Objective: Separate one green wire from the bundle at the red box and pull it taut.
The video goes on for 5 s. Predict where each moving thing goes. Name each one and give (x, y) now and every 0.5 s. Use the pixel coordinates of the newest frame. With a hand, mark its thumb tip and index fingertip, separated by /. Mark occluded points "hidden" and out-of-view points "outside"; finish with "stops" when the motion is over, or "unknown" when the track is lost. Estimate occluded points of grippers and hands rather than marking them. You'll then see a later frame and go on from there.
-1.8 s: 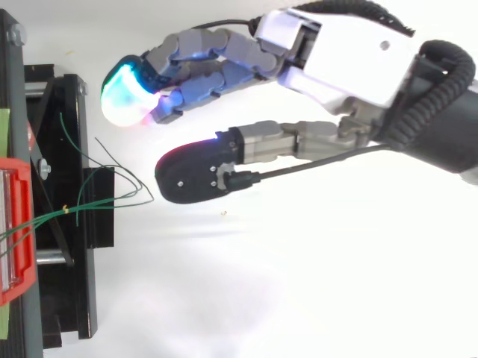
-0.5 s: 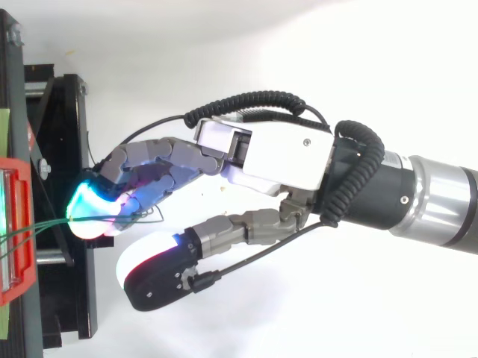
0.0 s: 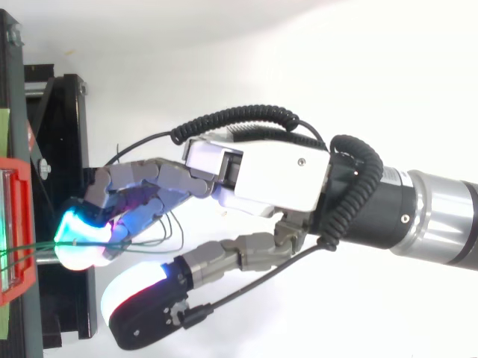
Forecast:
green wire bundle: (112, 230) (121, 251) (121, 240) (122, 230) (122, 222) (122, 218) (122, 214) (123, 213) (124, 212) (124, 208) (125, 193)
robot hand: (108, 321)/(72, 263) (106, 345)/(85, 292) (100, 321)/(87, 282) (93, 298)/(90, 273) (87, 280)/(91, 265) (80, 270)/(90, 261) (74, 261)/(89, 256) (79, 279)/(87, 258) (85, 292)/(86, 261) (79, 273)/(90, 256) (78, 250)/(94, 238)

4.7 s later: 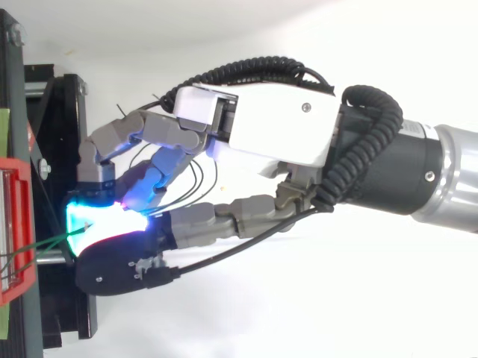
green wire bundle: (124, 207) (126, 185) (128, 163) (129, 162) (130, 173) (124, 169) (116, 168) (115, 156) (115, 152) (114, 168) (125, 209)
robot hand: (77, 265)/(91, 254) (79, 240)/(97, 228) (81, 215)/(102, 202) (80, 216)/(103, 201) (78, 231)/(103, 213) (78, 224)/(102, 207) (74, 213)/(97, 206) (75, 189)/(96, 187) (73, 172)/(92, 171) (56, 191)/(77, 182) (81, 245)/(97, 227)

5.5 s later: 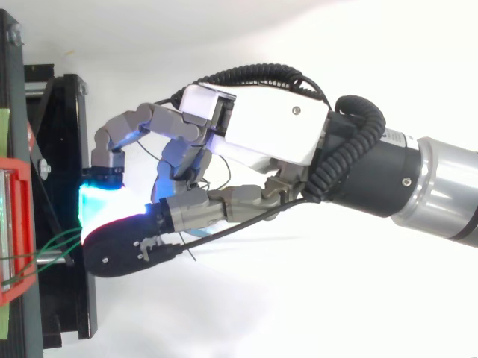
green wire bundle: (127, 211) (144, 213) (146, 216) (147, 220) (146, 228) (145, 234) (144, 234) (143, 233) (140, 225) (140, 226) (137, 227)
robot hand: (82, 247)/(101, 236) (106, 242)/(128, 236) (112, 260)/(130, 241) (118, 277)/(131, 246) (123, 301)/(129, 253) (126, 316)/(126, 258) (125, 314)/(125, 259) (125, 313)/(123, 260) (98, 268)/(124, 249) (95, 258)/(124, 249) (95, 264)/(118, 251)

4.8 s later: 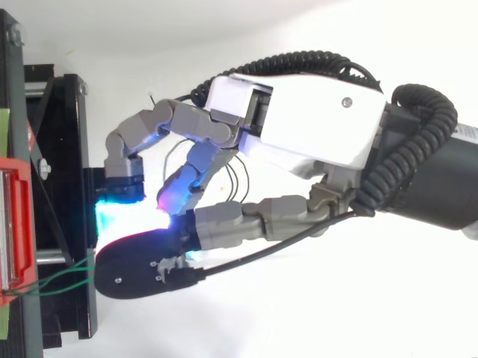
green wire bundle: (139, 228) (134, 225) (134, 225) (132, 214) (129, 204) (132, 203) (137, 205) (142, 207) (138, 236) stops
robot hand: (96, 263)/(121, 252) (94, 265)/(114, 248) (109, 250)/(125, 242) (126, 220)/(141, 210) (144, 190)/(157, 179) (155, 188)/(167, 178) (164, 193)/(176, 184) (173, 198)/(185, 189) (164, 237)/(171, 223) (161, 249)/(169, 234) (161, 249)/(169, 234)

